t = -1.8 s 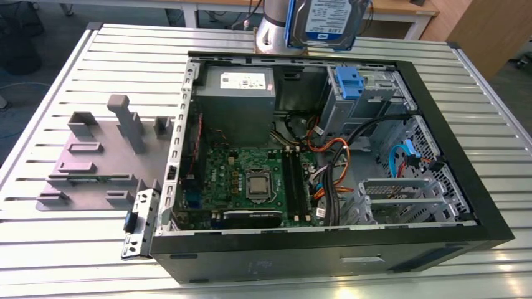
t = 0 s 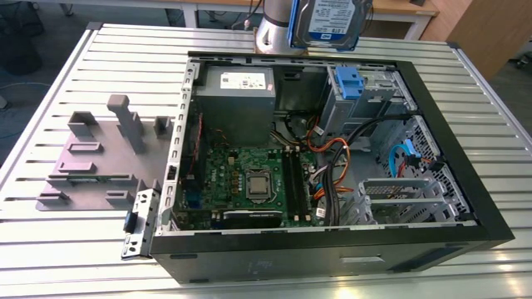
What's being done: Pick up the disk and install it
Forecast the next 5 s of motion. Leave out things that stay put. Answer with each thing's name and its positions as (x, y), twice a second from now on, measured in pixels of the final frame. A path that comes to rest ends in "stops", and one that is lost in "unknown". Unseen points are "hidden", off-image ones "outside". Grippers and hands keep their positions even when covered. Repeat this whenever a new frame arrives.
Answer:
hard disk in blue caddy: (330, 22) (331, 22) (334, 22) (337, 22) (338, 22) (338, 22) (339, 22) (340, 22) stops

